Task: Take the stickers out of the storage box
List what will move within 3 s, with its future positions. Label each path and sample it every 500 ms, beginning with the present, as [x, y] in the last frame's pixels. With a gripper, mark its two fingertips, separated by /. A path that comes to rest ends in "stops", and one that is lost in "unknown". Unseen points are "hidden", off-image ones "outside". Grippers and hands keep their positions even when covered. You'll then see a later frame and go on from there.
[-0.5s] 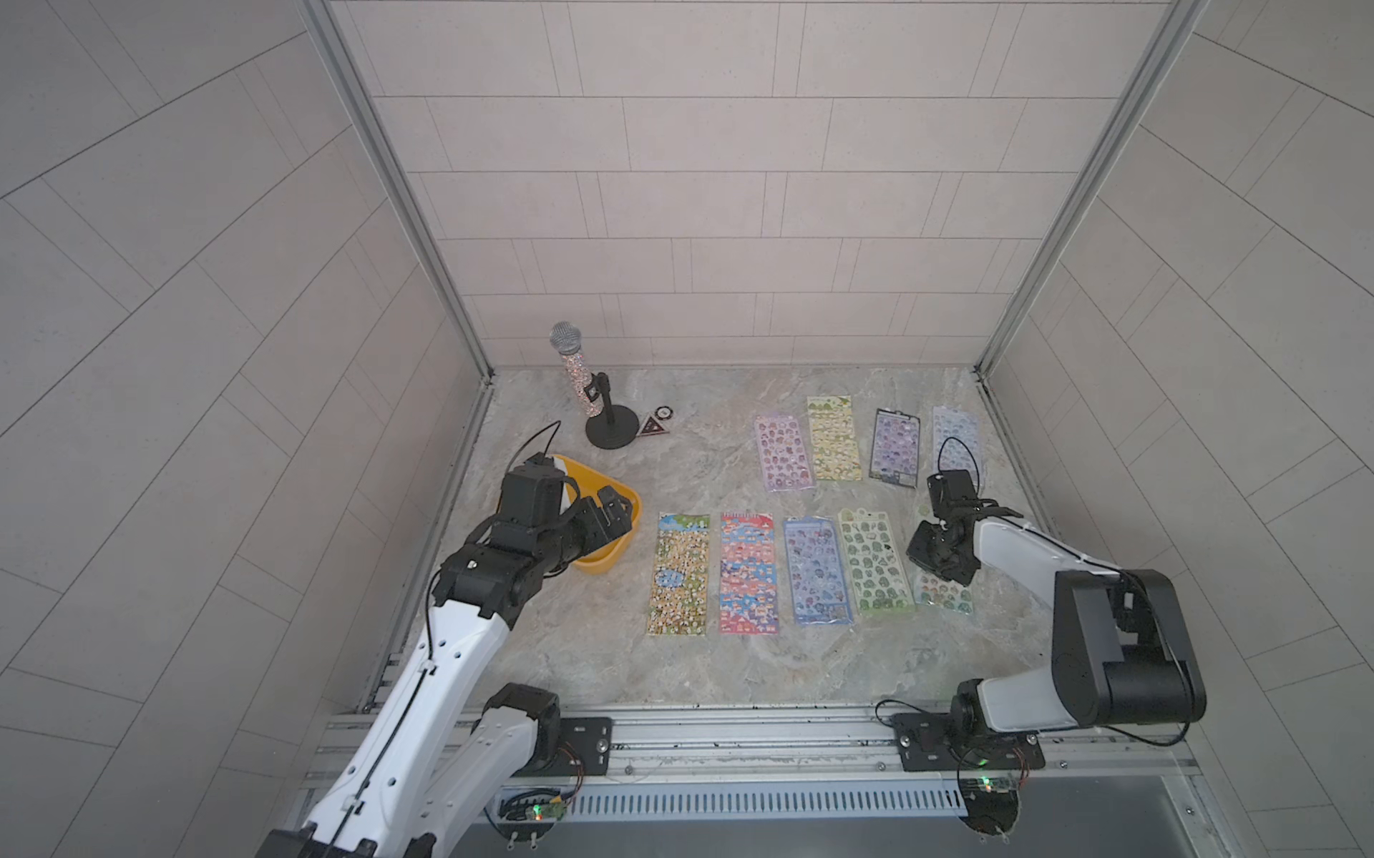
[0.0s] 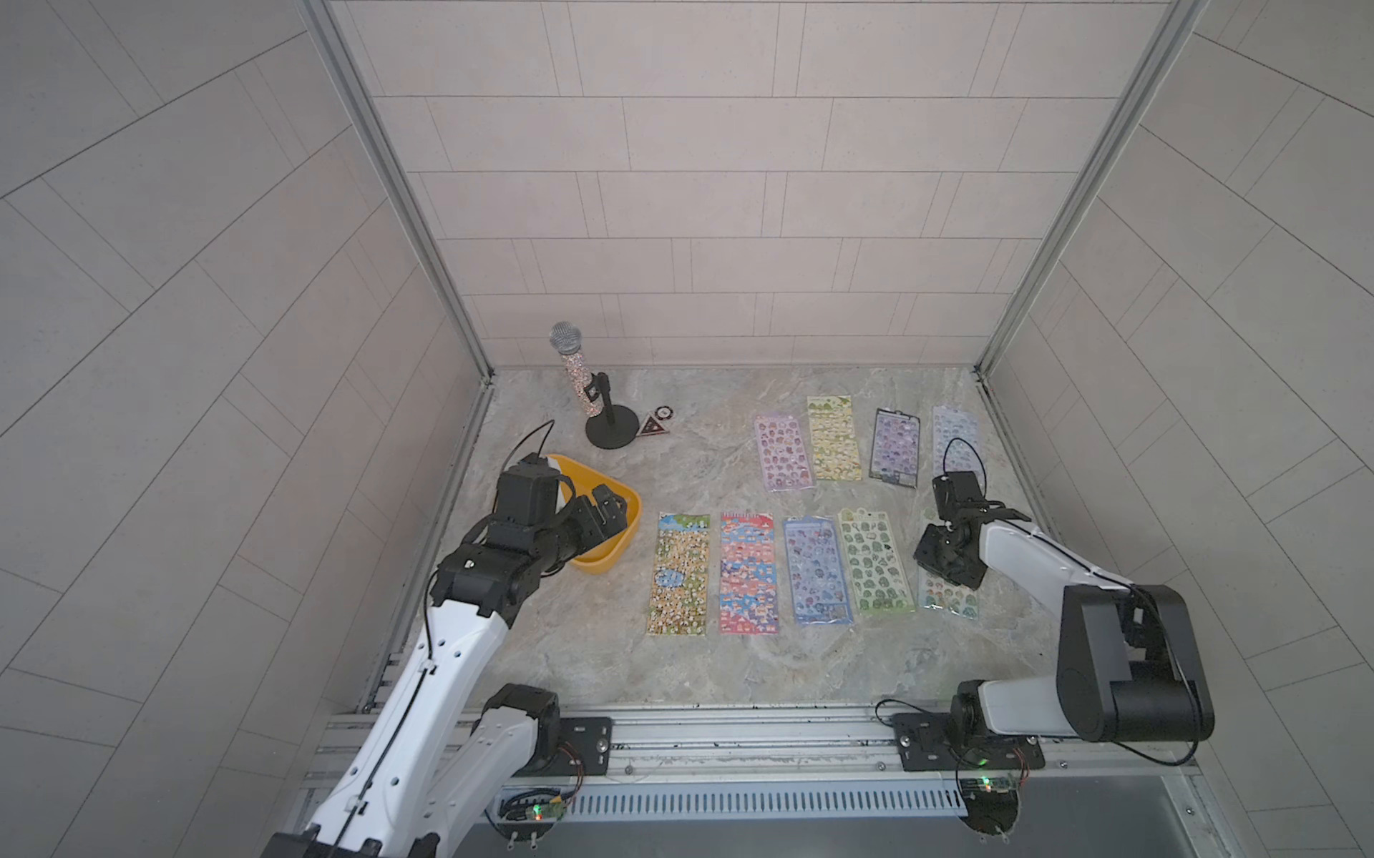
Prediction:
left gripper: [599, 519]/[610, 508] [556, 504]/[578, 490] [520, 490]/[549, 474] [505, 503]/[542, 484] [518, 498]/[559, 486] [535, 490]/[578, 484] [541, 485]/[586, 483]
right gripper: [925, 560]/[951, 575] [928, 509]/[955, 524] [930, 472]/[959, 487] [928, 488]/[963, 503] [910, 495]/[951, 504] [894, 494]/[939, 499] [897, 485]/[942, 489]

